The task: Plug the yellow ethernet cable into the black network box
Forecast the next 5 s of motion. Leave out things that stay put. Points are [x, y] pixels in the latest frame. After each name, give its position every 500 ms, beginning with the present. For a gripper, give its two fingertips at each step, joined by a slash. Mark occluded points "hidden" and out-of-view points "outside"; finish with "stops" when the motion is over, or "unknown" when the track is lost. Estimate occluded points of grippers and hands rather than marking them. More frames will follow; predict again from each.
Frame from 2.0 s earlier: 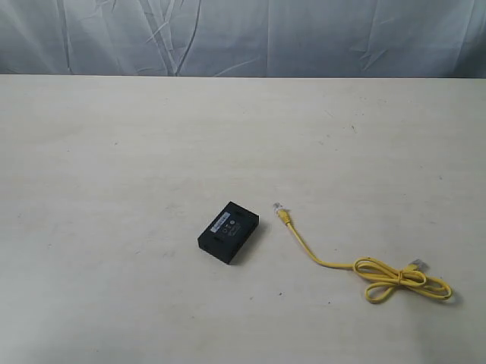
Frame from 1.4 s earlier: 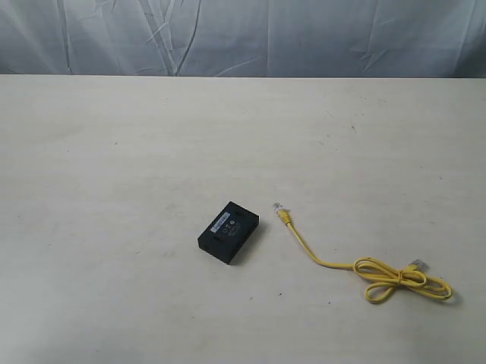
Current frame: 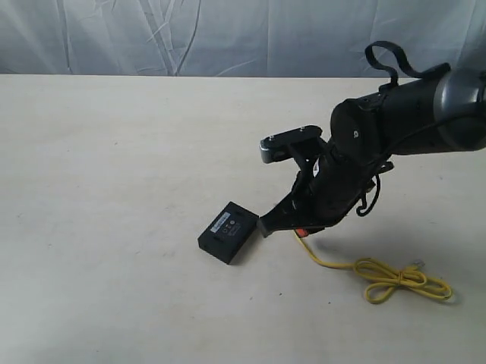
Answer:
yellow ethernet cable: [378, 270] [379, 270] [390, 264] [404, 255] [389, 261] [369, 265] [367, 263] [366, 256] [365, 249] [363, 243] [363, 242]
robot's left gripper: outside outside outside outside [51, 148]/[51, 148] [177, 189]/[177, 190] [208, 213]/[208, 214] [208, 218]/[208, 219] [209, 224]/[209, 224] [210, 227]/[210, 227] [211, 233]/[211, 233]
robot's right gripper: [298, 233]/[298, 233] [287, 232]/[303, 226] [303, 236]/[305, 235] [331, 243]/[332, 242] [306, 257]/[307, 255] [291, 273]/[292, 271] [287, 265]/[288, 263] [287, 265]/[288, 263] [291, 263]/[292, 261] [290, 259]/[290, 256] [290, 253]/[290, 251]

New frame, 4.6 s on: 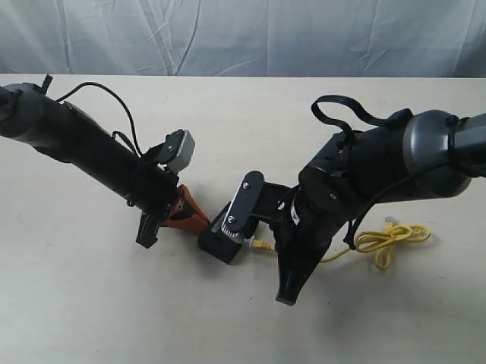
yellow ethernet cable: [363, 243] [363, 241] [363, 239] [365, 234] [355, 239] [354, 238] [354, 236] [354, 234] [355, 236] [356, 238] [358, 240]
robot's left gripper: [210, 231]/[210, 231] [211, 233]/[211, 233] [211, 233]/[211, 233] [211, 231]/[210, 231] [217, 222]/[217, 222] stops
robot's right gripper: [288, 258]/[289, 255] [293, 253]/[293, 250] [288, 253]/[289, 251] [296, 252]/[296, 250] [282, 265]/[282, 263] [289, 260]/[289, 258] [285, 257]/[285, 255] [287, 254]/[288, 251] [288, 256]/[289, 254] [285, 259]/[286, 257] [294, 262]/[295, 259]

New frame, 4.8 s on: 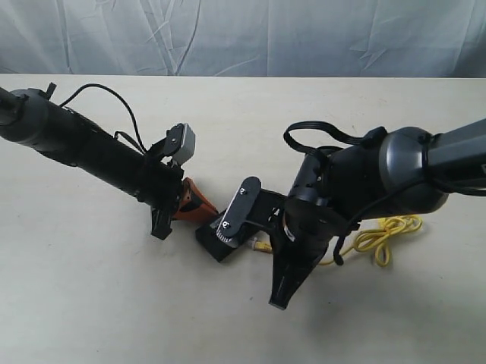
yellow ethernet cable: [358, 239] [359, 243] [360, 244] [359, 247] [355, 253] [353, 255] [352, 256] [358, 256] [358, 257] [358, 252] [357, 249]
robot's right gripper: [290, 259]/[291, 257] [288, 268]/[296, 249] [275, 273]/[286, 251] [281, 266]/[285, 254] [283, 270]/[283, 268] [270, 274]/[271, 272] [268, 270]/[269, 268] [274, 265]/[275, 263] stops

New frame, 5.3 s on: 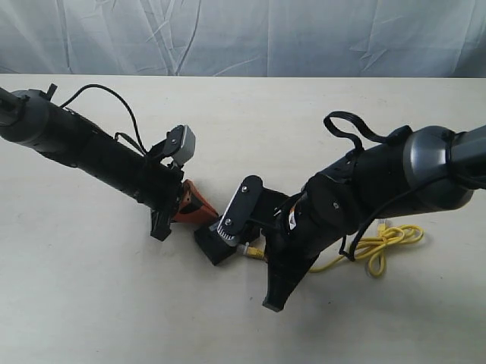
yellow ethernet cable: [355, 247] [354, 251] [353, 255] [356, 259] [362, 261] stops
robot's left gripper: [218, 225]/[218, 225] [218, 226]/[218, 227] [217, 229]/[217, 229] [217, 229]/[217, 229] [217, 230]/[217, 230] [210, 225]/[210, 226] [88, 161]/[89, 161] outside outside stops
robot's right gripper: [272, 263]/[273, 261] [268, 267]/[269, 265] [270, 271]/[271, 270] [270, 266]/[271, 264] [271, 258]/[272, 256] [254, 250]/[277, 227] [363, 163]/[363, 163] [458, 99]/[459, 99] outside outside outside

